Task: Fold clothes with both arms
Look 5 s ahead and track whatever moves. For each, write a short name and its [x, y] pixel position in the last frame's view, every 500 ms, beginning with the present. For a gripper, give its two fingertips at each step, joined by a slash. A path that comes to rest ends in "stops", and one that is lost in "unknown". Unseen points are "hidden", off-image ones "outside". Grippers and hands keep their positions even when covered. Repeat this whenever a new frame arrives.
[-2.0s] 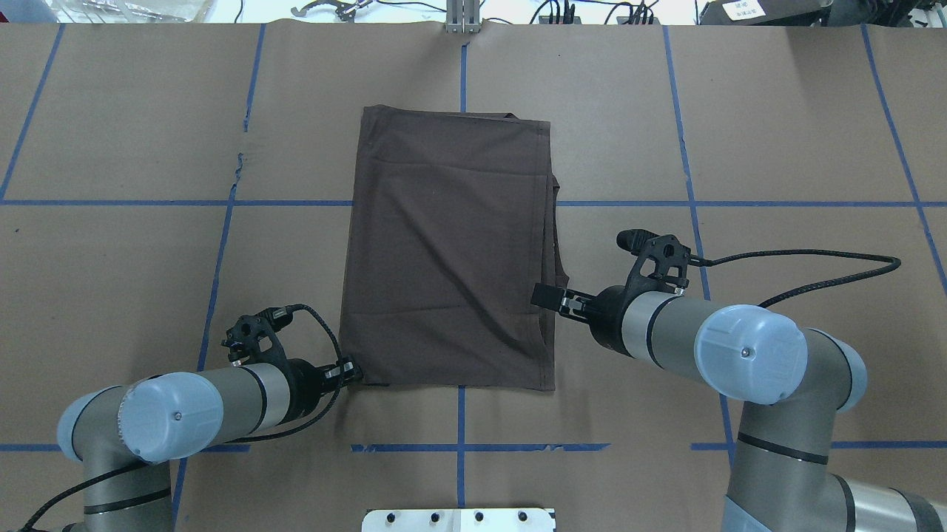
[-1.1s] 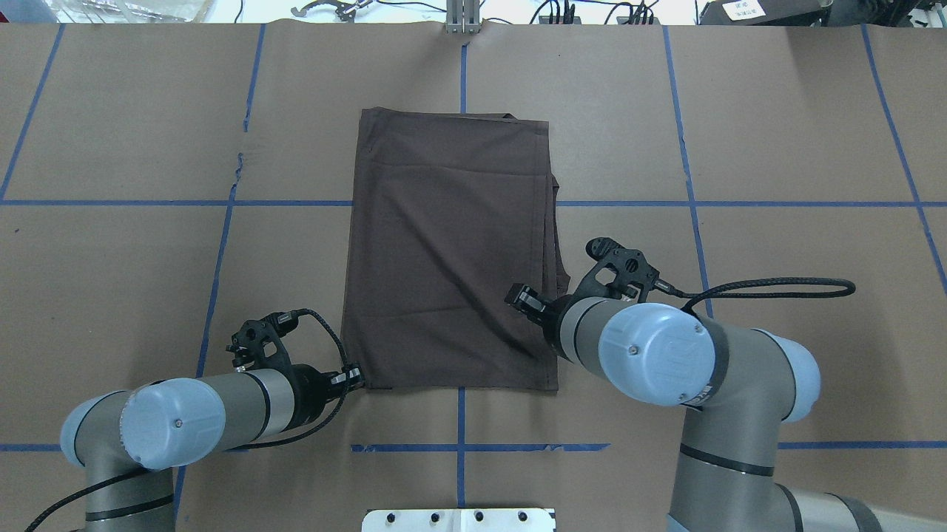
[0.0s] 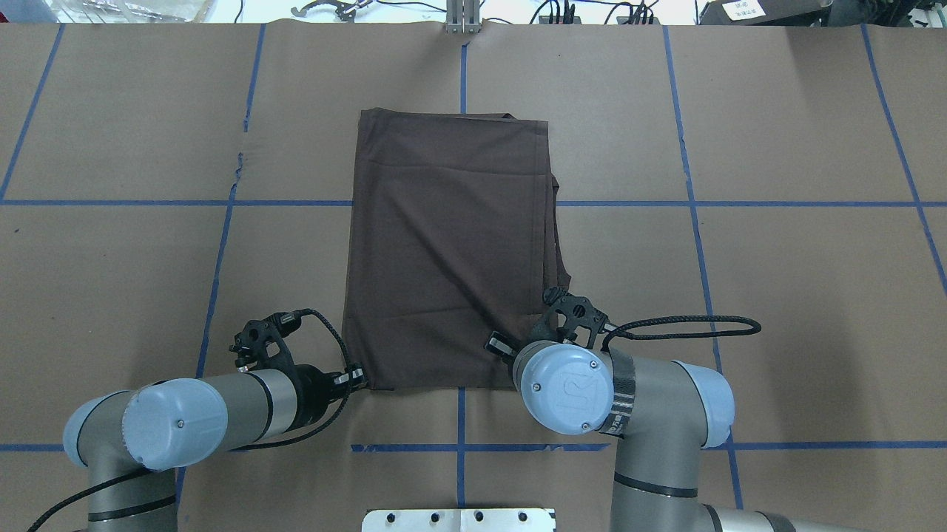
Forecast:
dark brown shirt: [453, 251] [453, 251] [453, 251] [453, 251] [453, 251] [452, 259] [452, 272] [465, 333] [468, 318] [469, 304] [469, 300]
robot's left gripper: [365, 380]/[366, 380] [366, 380]/[367, 380] [366, 380]/[367, 380] [366, 380]/[367, 380] [366, 380]/[367, 380] [368, 380]/[369, 380] [365, 394]/[367, 394] [342, 423]/[344, 422] [369, 336]/[371, 336] [370, 255]/[372, 254] [376, 234]/[378, 233]
robot's right gripper: [504, 347]/[546, 371] [502, 355]/[544, 379] [503, 358]/[544, 381] [500, 356]/[535, 376] [500, 355]/[519, 368] [506, 354]/[509, 356] [521, 362]/[523, 364] [547, 404]/[550, 406] [534, 339]/[537, 341] [521, 275]/[523, 277] [512, 254]/[515, 255]

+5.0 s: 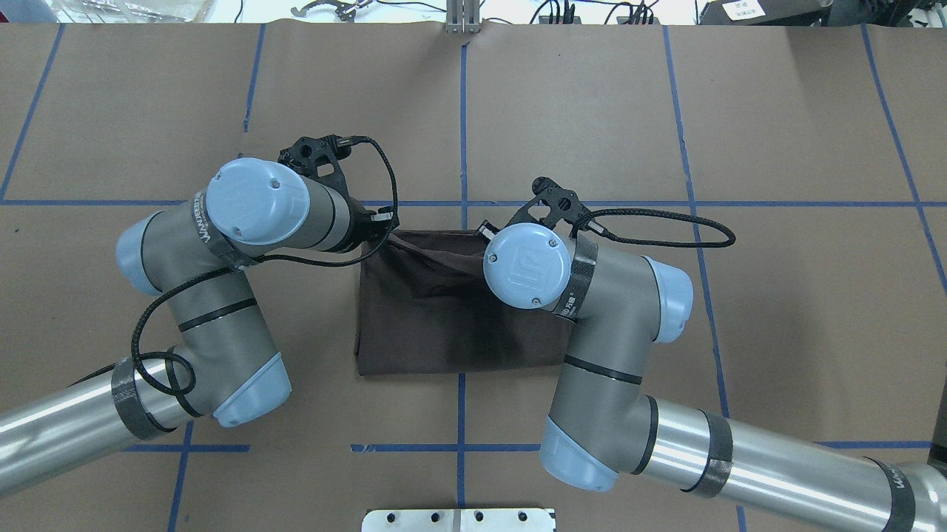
robot's left gripper: [376, 234]/[378, 233] [359, 228]/[382, 225] [332, 218]/[386, 217] [332, 220]/[386, 218] [333, 223]/[387, 221] [356, 241]/[409, 235] [346, 244]/[397, 240] [280, 207]/[331, 212] [252, 178]/[305, 188] [139, 215]/[200, 234] outside
robot's right gripper: [513, 254]/[515, 255] [498, 247]/[517, 258] [461, 258]/[514, 275] [495, 244]/[547, 253] [540, 195]/[590, 202] [562, 152]/[615, 159] [569, 154]/[623, 160] [574, 157]/[628, 164] [583, 158]/[639, 161] [730, 163]/[791, 154] outside

